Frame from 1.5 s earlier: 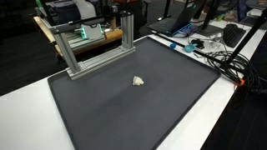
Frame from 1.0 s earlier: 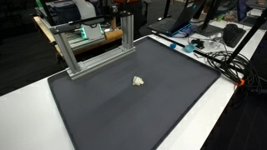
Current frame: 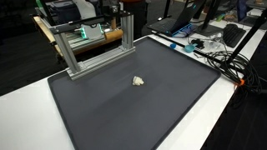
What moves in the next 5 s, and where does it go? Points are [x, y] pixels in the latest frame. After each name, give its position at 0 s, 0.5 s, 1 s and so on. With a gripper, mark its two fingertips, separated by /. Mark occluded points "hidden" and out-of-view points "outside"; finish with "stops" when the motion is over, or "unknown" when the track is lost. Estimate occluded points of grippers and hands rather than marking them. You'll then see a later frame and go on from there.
gripper: outside [102, 2]/[119, 2] [103, 3]/[119, 2] [104, 3]/[120, 2] [107, 5]/[122, 4] [107, 9]/[123, 7] [107, 9]/[121, 7] [108, 11]/[119, 9] [108, 11]/[118, 10] stops

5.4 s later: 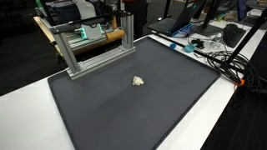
wooden roller with black grip: [114, 24] [115, 23] [116, 23] [118, 23] [123, 24] [128, 26] [132, 30] [137, 43] [139, 51] [141, 57] [139, 60]
gripper: [105, 8]/[118, 8] [108, 8]/[116, 8] [108, 8]/[116, 8] [110, 5]/[118, 5] [116, 4]/[126, 4] [120, 7]/[130, 6] [126, 12]/[135, 12] [133, 28]/[142, 27] [133, 36]/[143, 35] [135, 45]/[145, 44] [134, 47]/[143, 46]

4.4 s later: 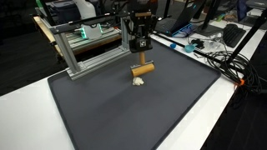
wooden roller with black grip: [142, 57] [140, 59] [138, 61] [136, 64] [138, 65] [139, 70] [139, 70] [139, 69] [137, 60] [136, 51] [136, 44]
gripper: [136, 44]/[146, 43] [134, 47]/[143, 46] [132, 50]/[141, 49] [131, 52]/[140, 51] [133, 54]/[142, 53] [134, 57]/[144, 57] [134, 60]/[144, 59] [134, 57]/[143, 56] [132, 55]/[141, 54] [132, 54]/[141, 53] [130, 24]/[138, 22]

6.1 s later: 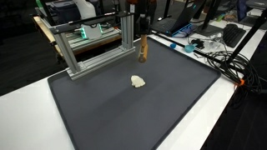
wooden roller with black grip: [144, 41] [141, 47] [141, 53] [138, 63] [136, 73] [138, 73] [136, 75] [133, 76] [130, 78] [134, 59] [132, 41]
gripper: [142, 24]/[145, 20] [140, 34]/[138, 29] [139, 40]/[138, 34] [136, 57]/[135, 51] [135, 60]/[134, 54] [137, 61]/[135, 55] [143, 60]/[140, 55] [140, 63]/[138, 57] [125, 68]/[124, 61] [127, 55]/[127, 49] [123, 25]/[126, 21]

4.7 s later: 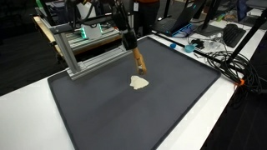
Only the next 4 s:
wooden roller with black grip: [136, 53] [130, 36] [143, 20] [142, 17] [131, 21] [126, 24] [118, 24] [116, 24] [115, 25]
gripper: [128, 41]/[129, 36] [124, 21]/[127, 18] [140, 2]/outside [137, 0]/outside [125, 3]/[133, 2] [119, 7]/[127, 6] [112, 9]/[119, 8] [112, 7]/[119, 6] [109, 6]/[118, 5]

